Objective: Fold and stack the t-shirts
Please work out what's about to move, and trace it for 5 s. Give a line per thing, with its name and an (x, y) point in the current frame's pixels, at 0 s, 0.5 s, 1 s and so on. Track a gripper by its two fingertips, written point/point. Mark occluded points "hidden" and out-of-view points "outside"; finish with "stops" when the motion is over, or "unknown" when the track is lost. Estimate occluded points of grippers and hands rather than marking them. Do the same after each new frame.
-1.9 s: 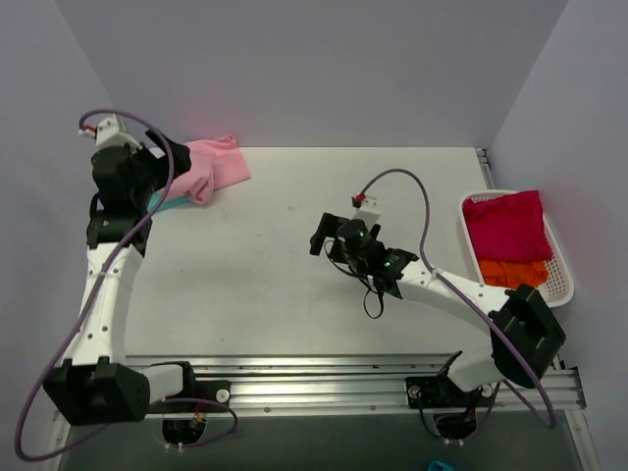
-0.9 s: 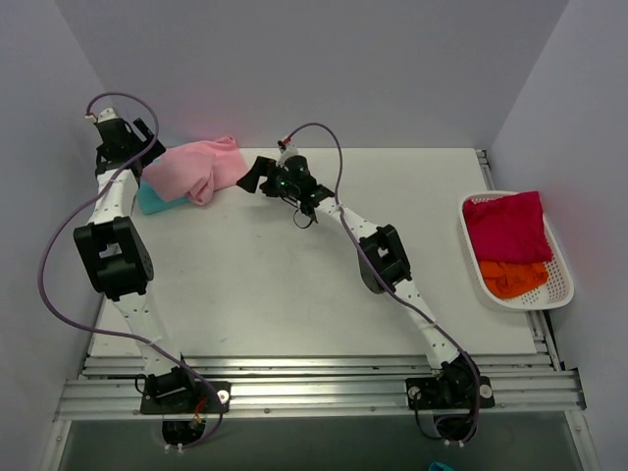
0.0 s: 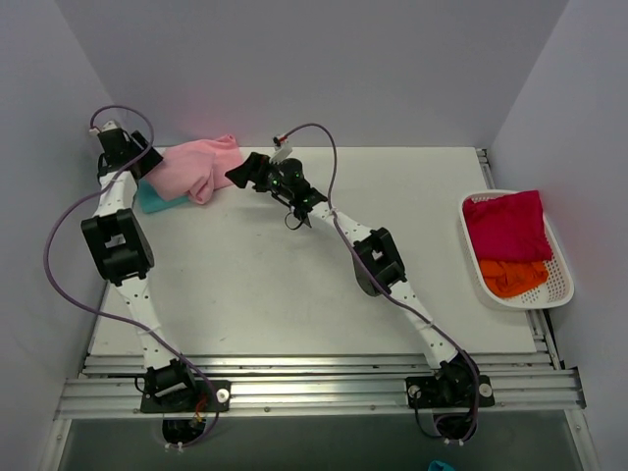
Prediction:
pink t-shirt: (196, 169) (203, 170) (198, 186) (213, 201) (227, 216) (237, 225) (237, 224) (241, 222) (260, 239) (278, 277) (316, 271)
left gripper: (136, 132)/(162, 158) (167, 160)/(172, 165) (173, 162)/(177, 166) (169, 187)/(186, 196) (165, 212)/(195, 227) (171, 232)/(207, 253) (192, 245)/(224, 269) (217, 262)/(222, 267) (230, 236)/(231, 241) (247, 212)/(249, 216) (280, 174)/(284, 182)
right gripper: (226, 176)/(256, 189) (230, 178)/(257, 191) (224, 199)/(251, 213) (232, 234)/(259, 244) (241, 270)/(268, 275) (248, 288)/(273, 292) (253, 276)/(275, 283) (269, 255)/(273, 261) (274, 258)/(277, 264) (301, 261)/(304, 266) (341, 234)/(350, 238)

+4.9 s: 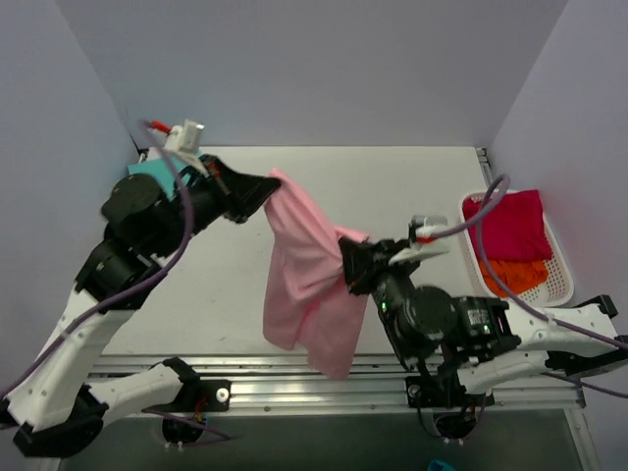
pink t-shirt: (310, 276) (344, 249) (358, 233) (358, 230) (358, 230) (358, 230) (357, 228) (352, 229) (339, 259) (330, 287) (331, 289)
left gripper: (277, 180)/(279, 184) (295, 152)/(310, 173) (276, 131)/(299, 158) (258, 142)/(287, 166) (305, 215)/(326, 242) (324, 227)/(347, 256) (335, 236)/(353, 258) (336, 256)/(344, 266) (314, 283)/(318, 290) (293, 295)/(310, 327) (279, 290)/(296, 321)
right gripper: (341, 239)/(344, 244) (344, 212)/(376, 212) (350, 193)/(398, 193) (371, 196)/(426, 210) (384, 252)/(438, 265) (384, 264)/(433, 278) (389, 266)/(409, 275) (378, 273)/(383, 278) (346, 300)/(353, 304) (332, 328)/(376, 331) (305, 266)/(359, 286)

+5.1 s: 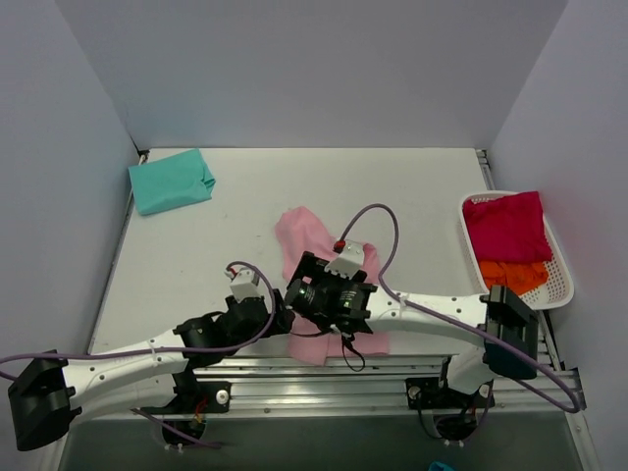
pink t-shirt: (331, 289) (331, 289) (331, 289) (331, 289) (331, 289) (334, 286) (338, 280) stops
left gripper: (277, 289)/(293, 320) (267, 280)/(287, 309) (269, 280)/(288, 309) (270, 279)/(289, 307) (269, 278)/(289, 306) (266, 279)/(287, 307) (266, 278)/(287, 306) (264, 257)/(286, 283) (277, 191)/(296, 221) (282, 176)/(302, 204) (278, 174)/(299, 200)
right gripper: (301, 257)/(356, 280) (298, 263)/(336, 284) (298, 262)/(333, 280) (297, 259)/(329, 277) (303, 253)/(317, 262) (315, 237)/(321, 240) (337, 209)/(343, 211) (344, 187)/(363, 194) (361, 155)/(406, 182) (338, 178)/(389, 191) (332, 200)/(380, 205)

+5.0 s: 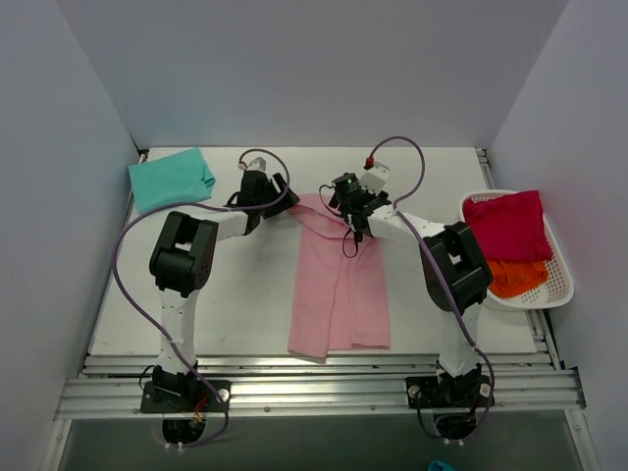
pink t-shirt: (339, 277) (339, 277) (340, 275) (342, 268) (345, 256) stops
left gripper: (278, 174)/(298, 200) (288, 189)/(297, 199) (292, 184)/(296, 188) (296, 165)/(300, 170) (297, 175)/(301, 179) (297, 175)/(309, 190) (300, 163)/(323, 191) (310, 168)/(325, 187) (331, 168)/(336, 174) (351, 150)/(359, 161) (342, 142)/(366, 166)
right gripper: (332, 201)/(380, 206) (345, 212)/(359, 215) (354, 202)/(360, 205) (363, 176)/(368, 179) (363, 165)/(380, 171) (363, 154)/(413, 172) (374, 155)/(429, 172) (380, 167)/(435, 184) (391, 172)/(446, 191) (397, 180)/(451, 199) (399, 187)/(453, 207)

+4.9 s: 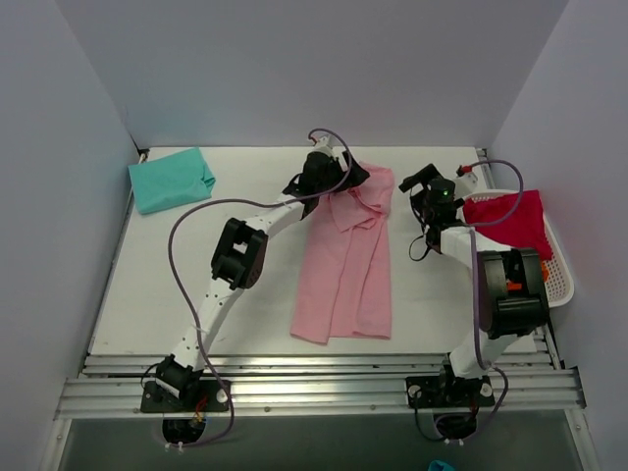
left gripper: (346, 151)/(369, 176) (316, 110)/(343, 136) (314, 237)/(328, 268) (326, 230)/(342, 259) (336, 237)/(348, 270) (340, 249)/(349, 278) (341, 263)/(347, 284) (341, 276)/(344, 291) (341, 285)/(343, 293) (341, 281)/(343, 287) (341, 278)/(343, 284)
right gripper: (400, 187)/(454, 207) (385, 201)/(438, 219) (357, 271)/(408, 282) (363, 269)/(376, 278) (365, 267)/(374, 276) (369, 269)/(389, 278) (374, 272)/(413, 283) (380, 275)/(437, 288) (382, 276)/(446, 290) stops

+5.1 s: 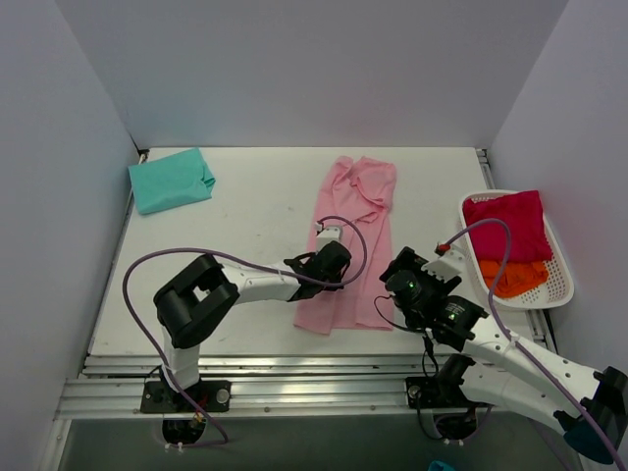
pink t-shirt: (350, 246) (351, 244) (345, 244) (344, 245) (344, 244) (344, 244) (344, 244) (343, 251) (342, 258) (343, 259) (346, 248)
left gripper: (341, 278)/(343, 284) (342, 258)/(358, 273) (323, 239)/(368, 274) (285, 243)/(336, 271) (250, 285)/(299, 296) (262, 281)/(313, 303) (265, 281)/(317, 303) (274, 295)/(310, 312) (284, 313)/(301, 323) (293, 309)/(297, 316) (299, 274)/(303, 280)
right gripper: (382, 276)/(446, 290) (382, 276)/(447, 290) (379, 277)/(445, 290) (365, 293)/(424, 302) (351, 319)/(397, 325) (356, 323)/(393, 328) (356, 322)/(373, 327) (354, 328)/(365, 332) (351, 335)/(359, 339) (353, 326)/(360, 330) (362, 293)/(368, 297)

